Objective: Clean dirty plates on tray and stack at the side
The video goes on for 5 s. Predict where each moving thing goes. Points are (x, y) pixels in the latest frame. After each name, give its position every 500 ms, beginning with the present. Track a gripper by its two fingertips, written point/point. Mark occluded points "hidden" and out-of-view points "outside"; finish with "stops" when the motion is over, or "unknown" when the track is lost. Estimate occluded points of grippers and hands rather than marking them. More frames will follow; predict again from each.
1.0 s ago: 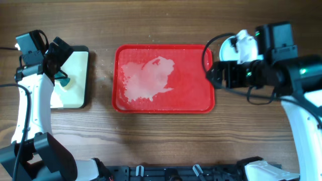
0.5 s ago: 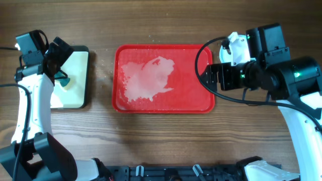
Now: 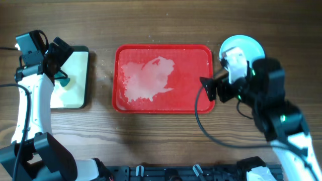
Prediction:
robot's left gripper: (50, 65)/(66, 46) (50, 65)/(66, 46) (50, 65)/(66, 46) (50, 65)/(66, 46) (50, 65)/(66, 46) (50, 65)/(66, 46) (59, 86)/(79, 69) (68, 94)/(93, 87) (71, 100)/(95, 93) (73, 98)/(101, 94) (76, 97)/(104, 95)
robot's right gripper: (202, 79)/(226, 66) (213, 97)/(239, 84) (221, 96)/(249, 88) (230, 93)/(259, 89) (234, 92)/(262, 91) stops

